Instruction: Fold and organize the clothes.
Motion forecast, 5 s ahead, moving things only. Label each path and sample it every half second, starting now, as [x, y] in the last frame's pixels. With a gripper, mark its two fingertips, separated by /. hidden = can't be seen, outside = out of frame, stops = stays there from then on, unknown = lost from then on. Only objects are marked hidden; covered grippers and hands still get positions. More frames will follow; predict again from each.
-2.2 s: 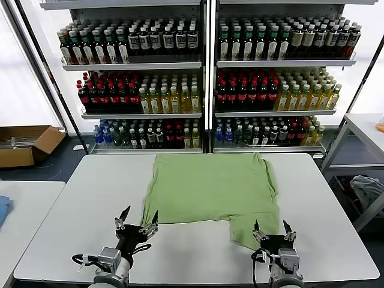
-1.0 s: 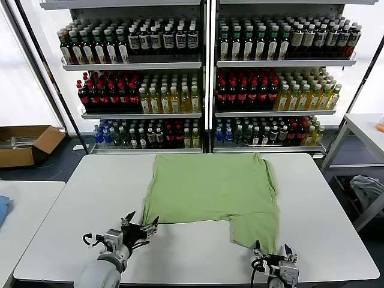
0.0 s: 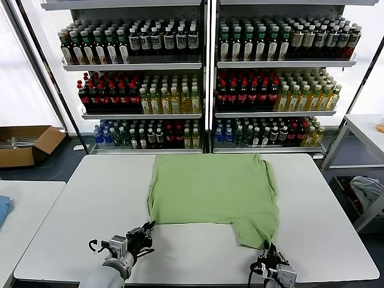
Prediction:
green T-shirt: [216, 193] [215, 191] [215, 185] [215, 179] [214, 175] [212, 173] stops
robot's left gripper: [153, 222]/[154, 223] [153, 211]/[154, 212] [151, 196]/[152, 197] [151, 186]/[152, 187] [152, 176]/[153, 176] [153, 172]/[154, 172] [147, 175]/[158, 175] [137, 182]/[158, 182] [138, 187]/[159, 187] stops
robot's right gripper: [269, 245]/[266, 245] [269, 223]/[267, 223] [271, 203]/[269, 203] [270, 186]/[268, 186] [264, 170]/[262, 170] [261, 162]/[259, 162] [265, 164]/[251, 162] [263, 171]/[244, 165] [270, 176]/[250, 170] [280, 184]/[258, 178] [282, 187]/[260, 184]

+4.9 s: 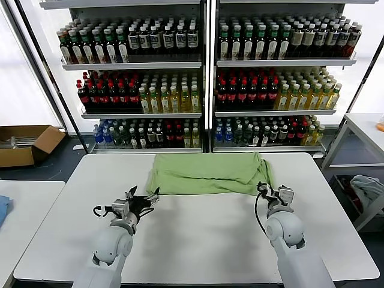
green T-shirt: [211, 173] [211, 173] [211, 173] [211, 175] [211, 177] [212, 187] [211, 205] [209, 217] [207, 221] [206, 224] [205, 225]
robot's left gripper: [138, 186]/[159, 188] [137, 186]/[157, 188] [143, 189]/[155, 191] [151, 196]/[152, 196] [149, 195]/[150, 195] [144, 206]/[145, 206] [139, 233]/[140, 233] [132, 250]/[134, 251] [125, 255]/[127, 256] [131, 246]/[141, 247] [120, 209]/[148, 213]
robot's right gripper: [282, 187]/[260, 183] [281, 190]/[259, 187] [279, 192]/[260, 190] [273, 194]/[265, 193] [274, 192]/[272, 191] [274, 208]/[272, 208] [276, 235]/[274, 235] [277, 247]/[275, 247] [278, 253]/[275, 253] [288, 244]/[270, 243] [308, 209]/[277, 207]

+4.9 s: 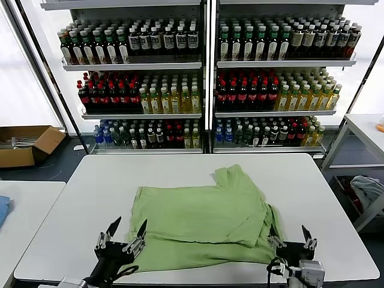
robot's left gripper: [121, 216]/[146, 219] [136, 192]/[163, 199] [140, 182]/[161, 190] [138, 183]/[158, 189] [138, 186]/[157, 191] [133, 184]/[152, 188] [133, 186]/[148, 189] [133, 192]/[150, 196] [136, 193]/[154, 197] [143, 196]/[150, 197] [145, 191]/[146, 191]
robot's right gripper: [306, 219]/[275, 216] [289, 166]/[263, 167] [263, 147]/[242, 151] [257, 148]/[237, 151] [252, 158]/[233, 160] [249, 166]/[231, 167] [248, 169]/[230, 170] [248, 172]/[229, 173] [246, 173]/[228, 175] [240, 175]/[233, 175] [238, 172]/[237, 172]

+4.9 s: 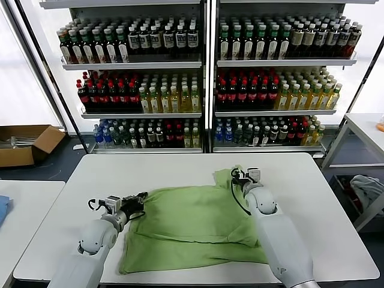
green T-shirt: [206, 226] [206, 226] [205, 227] [205, 229] [205, 233] [206, 238] stops
robot's left gripper: [146, 193]/[147, 193] [143, 185]/[144, 185] [142, 187]/[143, 187] [143, 199]/[145, 199] [145, 210]/[146, 210] [144, 219]/[145, 219] [144, 220]/[146, 220] [144, 218]/[145, 218] [139, 215]/[150, 218] [126, 211]/[149, 217] [127, 220]/[151, 223]
robot's right gripper: [238, 173]/[236, 173] [240, 166]/[239, 166] [246, 165]/[245, 165] [260, 180]/[258, 180] [268, 194]/[266, 194] [270, 213]/[269, 213] [269, 221]/[267, 221] [270, 224]/[268, 224] [275, 229]/[267, 229] [294, 212]/[268, 211] [295, 203]/[267, 201]

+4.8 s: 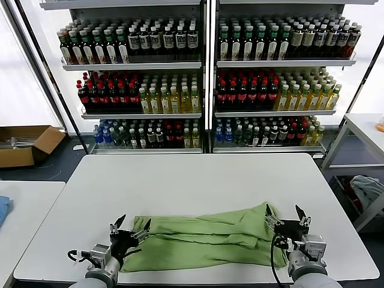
green T-shirt: [206, 240] [207, 240] [208, 240] [156, 235] [104, 229] [94, 228] [108, 229] [115, 230] [116, 230] [120, 231] [122, 231]
robot's left gripper: [126, 216]/[150, 220] [127, 227]/[150, 228] [133, 231]/[144, 231] [129, 228]/[131, 228] [49, 204]/[51, 204] [29, 196]/[32, 196] [97, 208]/[99, 208] [136, 208]/[138, 208] [144, 209]/[146, 209] [154, 213]/[159, 214] [142, 202]/[160, 201]
robot's right gripper: [295, 206]/[267, 204] [294, 199]/[266, 198] [294, 193]/[266, 192] [296, 187]/[268, 186] [291, 180]/[264, 179] [294, 179]/[265, 178] [299, 191]/[269, 189] [301, 197]/[271, 194] [301, 200]/[271, 198] [300, 201]/[271, 198] [297, 200]/[268, 198]

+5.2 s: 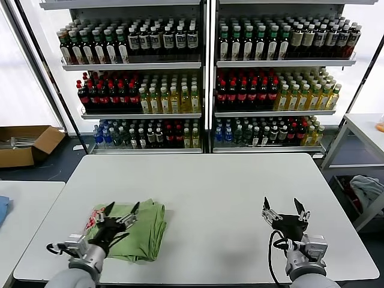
green T-shirt: [122, 231] [122, 231] [123, 231] [123, 231] [120, 231] [102, 228] [55, 219] [73, 223] [141, 224] [164, 222] [173, 227]
robot's left gripper: [117, 203]/[140, 203] [84, 214]/[110, 215] [81, 224]/[105, 222] [87, 228]/[106, 225] [94, 228]/[100, 227] [76, 220]/[77, 220] [21, 198]/[23, 197] [72, 206]/[74, 206] [161, 217]/[163, 218] [187, 211]/[191, 211] [174, 198]/[191, 199]
robot's right gripper: [294, 200]/[266, 198] [292, 200]/[264, 198] [292, 201]/[264, 199] [292, 201]/[264, 199] [293, 200]/[265, 198] [295, 197]/[267, 195] [293, 197]/[265, 195] [297, 202]/[269, 200] [300, 207]/[271, 204] [298, 210]/[270, 207] [279, 210]/[253, 208]

